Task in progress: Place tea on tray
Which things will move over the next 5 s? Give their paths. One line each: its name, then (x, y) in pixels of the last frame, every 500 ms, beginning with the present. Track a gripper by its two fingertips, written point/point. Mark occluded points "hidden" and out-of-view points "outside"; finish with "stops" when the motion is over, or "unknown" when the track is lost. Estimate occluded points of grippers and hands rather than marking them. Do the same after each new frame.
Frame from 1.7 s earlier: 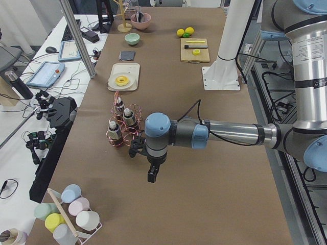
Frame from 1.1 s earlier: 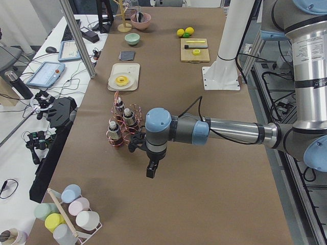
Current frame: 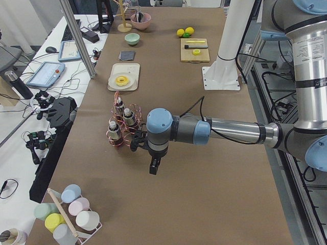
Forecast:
robot's left gripper: (155, 171)/(160, 154) (154, 171)/(157, 153) (153, 165)/(157, 148) (152, 153)/(155, 136) (148, 134)/(149, 118) (139, 122)/(142, 110) (129, 116)/(133, 105) (125, 115)/(129, 105) (124, 116)/(128, 107) (124, 115)/(127, 109) (125, 114)/(127, 110)

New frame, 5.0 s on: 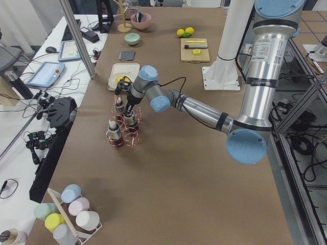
tea bottle with white cap: (131, 120) (132, 107) (137, 94) (148, 81) (158, 68) (164, 68) (167, 68) stops
robot's left gripper: (125, 114)/(127, 110) (125, 101)/(127, 97) (129, 80)/(130, 76) (143, 66)/(144, 62) (154, 59)/(154, 56) (162, 59)/(161, 57) (164, 60)/(164, 57) (165, 61)/(165, 58) (165, 62)/(165, 55) (159, 70)/(159, 63) (153, 87)/(154, 78)
robot's right gripper: (162, 9)/(160, 5) (163, 9)/(160, 5) (162, 9)/(160, 5) (162, 9)/(160, 5) (162, 9)/(160, 5) (162, 9)/(160, 5) (162, 9)/(160, 5) (162, 8)/(159, 4) (160, 11)/(158, 7) (163, 18)/(162, 15) (172, 36)/(172, 32)

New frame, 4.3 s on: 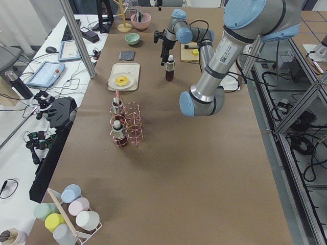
tea bottle with white cap: (170, 68) (170, 68) hidden hidden hidden hidden hidden hidden (145, 58) (139, 58) (130, 60)
robot's left gripper: (162, 66)/(162, 58) (156, 78)/(156, 69) (151, 95)/(153, 85) (151, 102)/(153, 91) (153, 104)/(155, 94) (153, 105)/(155, 94) (153, 105)/(155, 94) (152, 105)/(155, 94) (152, 112)/(154, 99) (156, 120)/(158, 107) (158, 120)/(161, 106)
robot's right gripper: (161, 13)/(160, 10) (167, 27)/(167, 24) (176, 44)/(177, 39) (177, 55)/(178, 50) (174, 60)/(174, 54) (172, 60)/(172, 55) (171, 61)/(171, 57) (168, 59)/(168, 56) (151, 50)/(151, 48) (129, 51)/(130, 49) (124, 52)/(125, 50)

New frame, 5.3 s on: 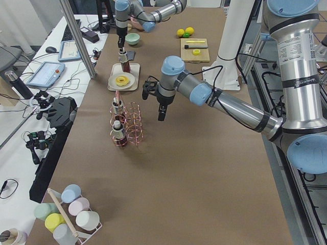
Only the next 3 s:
robot's left gripper: (160, 120)/(162, 106) (162, 120)/(164, 106) (162, 122)/(163, 108) (156, 132)/(159, 117) (155, 151)/(159, 134) (154, 160)/(158, 142) (153, 164)/(157, 146)
robot's right gripper: (123, 53)/(124, 51) (123, 55)/(125, 50) (125, 45)/(128, 40) (135, 25)/(136, 20) (148, 13)/(146, 9) (159, 7)/(156, 3) (161, 4)/(158, 0)

